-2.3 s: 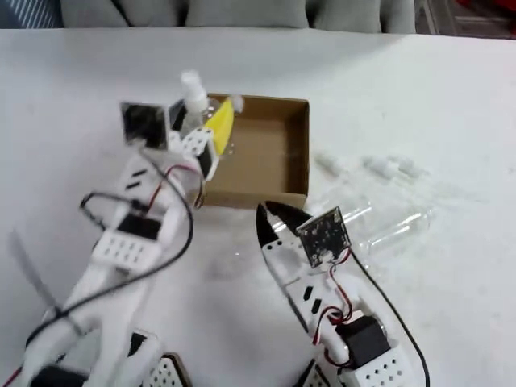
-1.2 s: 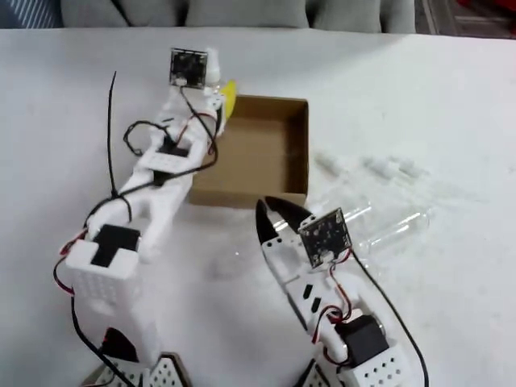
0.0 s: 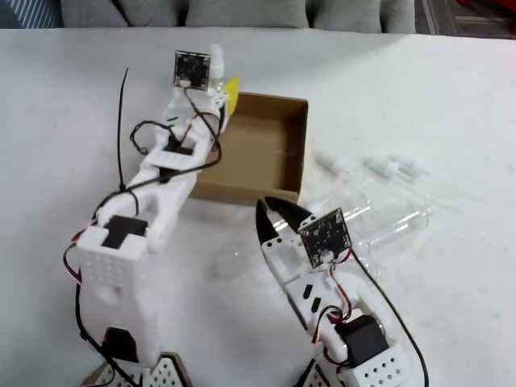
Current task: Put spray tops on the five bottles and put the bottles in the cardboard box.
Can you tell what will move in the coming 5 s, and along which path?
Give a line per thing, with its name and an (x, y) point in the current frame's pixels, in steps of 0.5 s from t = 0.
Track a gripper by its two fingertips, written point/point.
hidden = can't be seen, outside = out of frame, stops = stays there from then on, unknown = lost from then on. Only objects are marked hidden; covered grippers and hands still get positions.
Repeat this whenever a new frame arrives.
left gripper: (203, 77)/(237, 77) (202, 80)/(237, 79) (200, 83)/(236, 82) (198, 85)/(236, 85) (190, 87)/(238, 89) (182, 89)/(239, 93) (171, 121)/(212, 123) (160, 153)/(186, 153) (148, 185)/(160, 184) (160, 219)/(169, 220) (150, 218)/(160, 219)
right gripper: (260, 200)/(266, 197) (260, 200)/(266, 197) (260, 200)/(266, 197) (260, 200)/(266, 197) (260, 200)/(266, 197) (260, 200)/(266, 197) (263, 199)/(269, 196) (266, 197)/(273, 195) (269, 196)/(276, 193) (272, 211)/(280, 209) (302, 217)/(312, 214)

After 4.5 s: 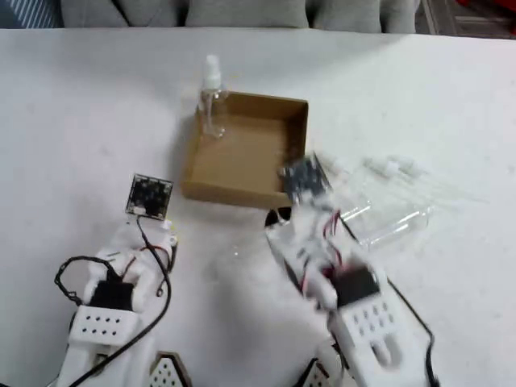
clear plastic bottle: (254, 249) (254, 249) (254, 249) (237, 251) (217, 251) (210, 252) (210, 252) (209, 251) (198, 241) (183, 241) (182, 240)
left gripper: (160, 219)/(169, 220) (150, 218)/(160, 219) (148, 218)/(158, 219) (124, 203)/(134, 204) (106, 195)/(116, 194) (102, 194)/(111, 193) (102, 198)/(112, 197) (104, 221)/(114, 220) (110, 228)/(121, 227) (114, 229)/(131, 226) (120, 228)/(156, 219)
right gripper: (272, 211)/(280, 209) (302, 217)/(312, 214) (301, 224)/(311, 221) (279, 238)/(289, 235) (261, 247)/(270, 243) (255, 247)/(263, 241) (265, 238)/(273, 232) (267, 247)/(275, 241) (232, 250)/(239, 244) (213, 252)/(221, 245) (245, 240)/(253, 233)

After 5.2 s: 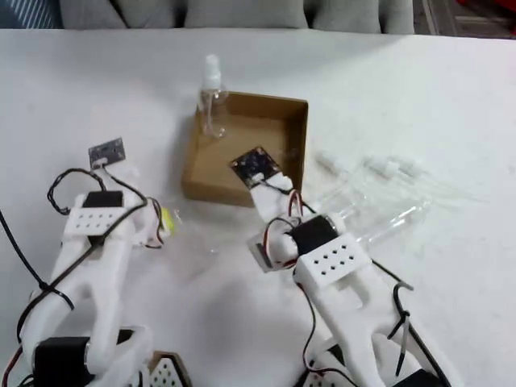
clear plastic bottle: (185, 237) (181, 236) (177, 235) (176, 235) (177, 234) (176, 233) (171, 232) (166, 231) (162, 231) stops
left gripper: (123, 227)/(170, 214) (132, 225)/(178, 210) (140, 222)/(186, 206) (143, 221)/(189, 205) (146, 221)/(193, 205) (148, 220)/(194, 208) (149, 217)/(193, 213) (149, 214)/(192, 218) (146, 213)/(188, 223) stops
right gripper: (267, 231)/(275, 225) (267, 231)/(275, 225) (267, 231)/(275, 225) (267, 231)/(275, 225) (267, 231)/(275, 225) (277, 224)/(287, 219) (295, 214)/(308, 209) (318, 201)/(336, 195) (330, 177)/(355, 165) (326, 170)/(347, 154) (325, 171)/(340, 157)

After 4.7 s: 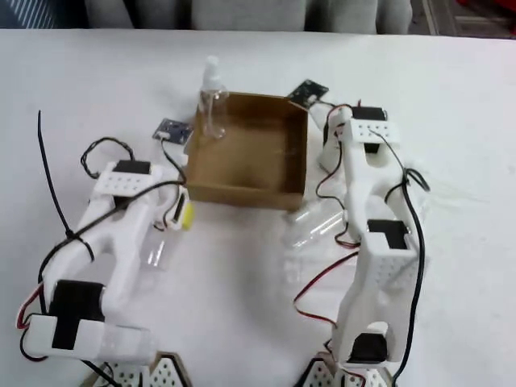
clear plastic bottle: (161, 231) (161, 231) (161, 232) (159, 236) (160, 230) (161, 218) (166, 207) (176, 198) (198, 212) (201, 217) (201, 217)
white spray top: hidden hidden hidden hidden hidden hidden hidden (294, 92) (290, 103) (268, 117) (241, 100)
left gripper: (145, 213)/(187, 225) (145, 213)/(187, 225) (145, 216)/(186, 229) (145, 217)/(186, 231) (147, 207)/(188, 220) (150, 192)/(192, 201) (154, 180)/(201, 186) (159, 176)/(216, 178) (182, 193)/(235, 195) (187, 194)/(238, 202) (187, 193)/(238, 201)
right gripper: (325, 172)/(344, 156) (325, 170)/(338, 158) (349, 128)/(362, 119) (369, 138)/(384, 133) (347, 158)/(364, 152) (310, 166)/(328, 157) (284, 143)/(307, 135) (276, 74)/(309, 73) (268, 87)/(315, 85) (247, 107)/(292, 105) (220, 89)/(259, 86)

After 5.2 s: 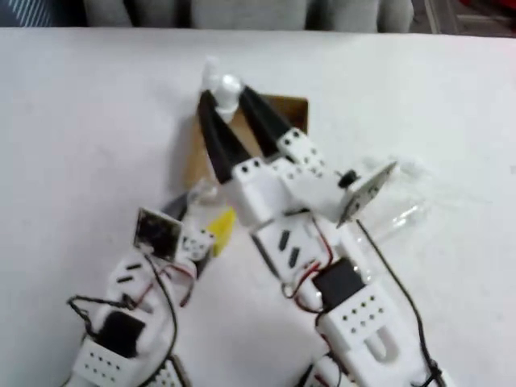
white spray top: (227, 102) (222, 105) (213, 128) (209, 144) (210, 155) (210, 161) (210, 163) (210, 166) (214, 171) (214, 177) (211, 176)
right gripper: (206, 91)/(243, 87) (202, 94)/(238, 90) (195, 119)/(226, 113) (193, 136)/(221, 129) (194, 148)/(220, 141) (194, 154)/(219, 147) (194, 156)/(219, 149) (196, 160)/(220, 153) (200, 165)/(226, 158) (199, 171)/(227, 164) (196, 183)/(232, 166)

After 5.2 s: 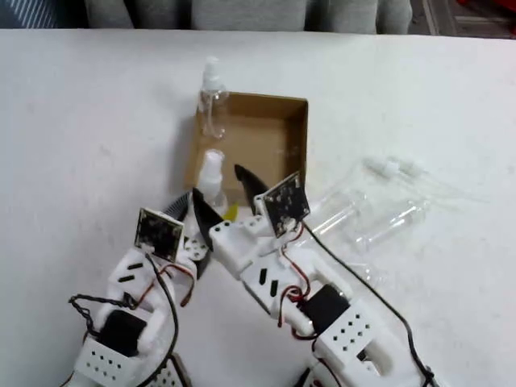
clear plastic bottle: (202, 218) (202, 217) (202, 217) (200, 217) (193, 211) (185, 199) (185, 187) (189, 175) (190, 178) (189, 193) (189, 204)
white spray top: (210, 174) (210, 173) (210, 173) (207, 174) (195, 168) (171, 158) (163, 146) (170, 132) (172, 135) (171, 147) (170, 156)
left gripper: (189, 193)/(238, 202) (189, 193)/(238, 201) (189, 193)/(238, 201) (188, 193)/(237, 201) (179, 187)/(229, 194) (164, 178)/(215, 176) (159, 169)/(210, 163) (163, 161)/(213, 155) (165, 162)/(215, 157) (165, 173)/(217, 172) (165, 182)/(218, 183)
right gripper: (194, 189)/(236, 165) (215, 206)/(260, 177) (249, 159)/(257, 157) (230, 163)/(236, 161) (229, 174)/(235, 171) (235, 200)/(242, 197) (226, 220)/(233, 217) (207, 232)/(213, 227) (189, 243)/(193, 237) (184, 250)/(189, 243) (181, 256)/(186, 248)

